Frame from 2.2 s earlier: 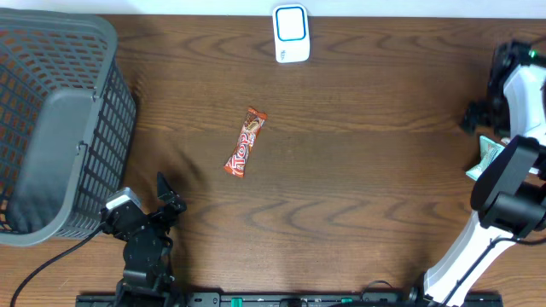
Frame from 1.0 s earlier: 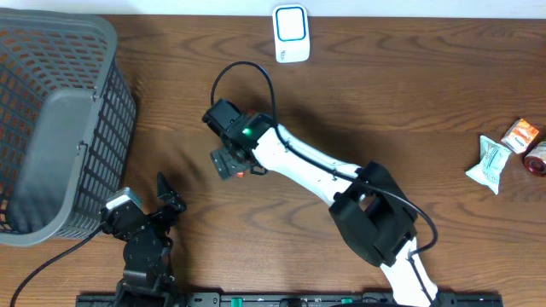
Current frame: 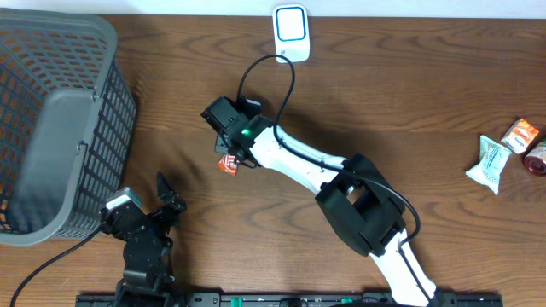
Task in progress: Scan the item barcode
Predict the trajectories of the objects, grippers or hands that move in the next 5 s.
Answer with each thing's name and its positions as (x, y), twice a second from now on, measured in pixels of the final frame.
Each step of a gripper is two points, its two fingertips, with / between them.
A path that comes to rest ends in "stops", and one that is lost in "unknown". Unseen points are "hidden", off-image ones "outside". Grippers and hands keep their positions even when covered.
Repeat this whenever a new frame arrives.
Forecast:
red Top candy bar: (241, 141) (277, 155) (317, 173) (326, 185) (336, 196) (341, 203) (341, 203) (343, 204) (349, 210) (334, 188) (315, 162)
robot's right gripper: (226, 139)/(244, 144) (275, 159)/(275, 159) (322, 177)/(322, 177) (341, 184)/(341, 184) (330, 194)/(355, 180) (297, 187)/(332, 177) (292, 186)/(333, 179) (333, 183)/(362, 181) (360, 197)/(363, 197) (331, 165)/(331, 165) (295, 138)/(310, 139)

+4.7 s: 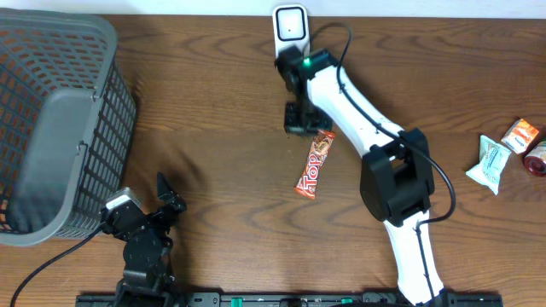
red Top candy bar: (315, 162) (315, 162) (315, 162) (315, 162) (315, 162) (315, 162) (315, 162) (315, 162) (319, 166) (338, 179) (365, 187)
robot's right gripper: (305, 134)/(305, 134) (292, 143)/(319, 143) (350, 120)/(390, 128) (429, 125)/(487, 125) (375, 130)/(413, 134) (325, 156)/(346, 163) (311, 163)/(337, 174) (311, 158)/(332, 168) (312, 159)/(324, 164) (315, 164)/(315, 164) (380, 181)/(380, 181)

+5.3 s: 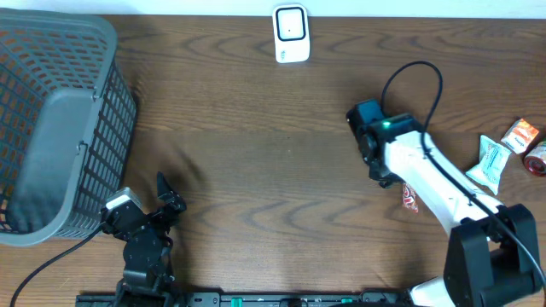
red Top candy bar: (400, 177) (395, 174) (395, 174) (395, 174) (395, 174) (395, 174) (371, 165) (337, 153) (308, 143) (296, 128) (293, 125)
robot's right gripper: (410, 170)/(410, 170) (368, 186)/(368, 186) (309, 190)/(335, 182) (390, 151)/(391, 151) (394, 173)/(408, 174) (384, 173)/(408, 173) (380, 177)/(380, 177) (324, 153)/(324, 153) (297, 149)/(297, 149) (288, 136)/(288, 136) (286, 116)/(286, 116)

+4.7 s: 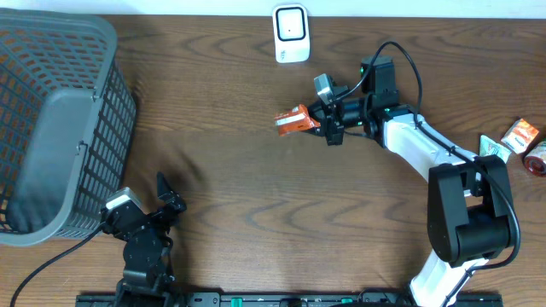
red Top candy bar: (296, 121) (291, 127) (284, 143) (274, 160) (268, 160) (268, 160) (268, 160) (267, 160) (266, 159) (269, 154) (270, 159)
robot's right gripper: (287, 124)/(287, 124) (286, 119)/(286, 119) (277, 159)/(277, 159) (279, 165)/(279, 166) (292, 150)/(300, 154) (257, 154)/(282, 166) (260, 162)/(294, 169) (274, 193)/(305, 168) (255, 219)/(277, 186) (259, 189)/(269, 175) (266, 187)/(266, 187)

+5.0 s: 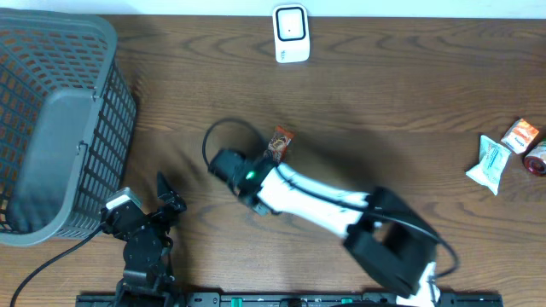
red Top candy bar: (270, 159) (263, 155) (259, 153) (259, 153) (259, 153) (258, 151) (251, 142) (224, 134) (207, 124) (212, 108) (216, 94)
robot's right gripper: (266, 187)/(266, 187) (273, 153)/(277, 150) (244, 175)/(278, 155) (246, 146)/(275, 143) (235, 126)/(265, 144) (243, 134)/(262, 158) (253, 147)/(253, 147) (197, 133)/(197, 133) (200, 129)/(200, 129) (199, 111)/(199, 111) (205, 103)/(205, 103)

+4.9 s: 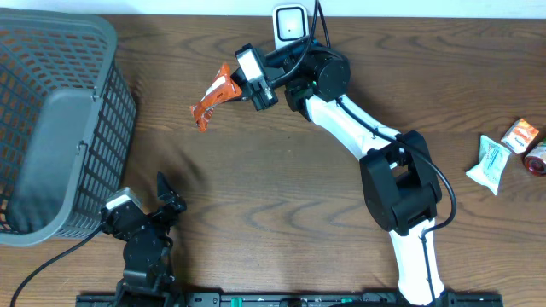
red Top candy bar: (216, 96) (217, 87) (250, 89) (274, 78) (293, 37) (316, 46) (338, 57) (360, 68) (476, 126) (502, 174) (503, 177)
robot's right gripper: (206, 103)/(206, 103) (213, 91)/(213, 91) (246, 91)/(246, 91) (272, 77)/(272, 77) (297, 26)/(297, 26) (313, 21)/(313, 21) (312, 19)/(312, 19) (367, 63)/(367, 63) (487, 121)/(487, 121) (495, 144)/(517, 173) (498, 112)/(529, 156)

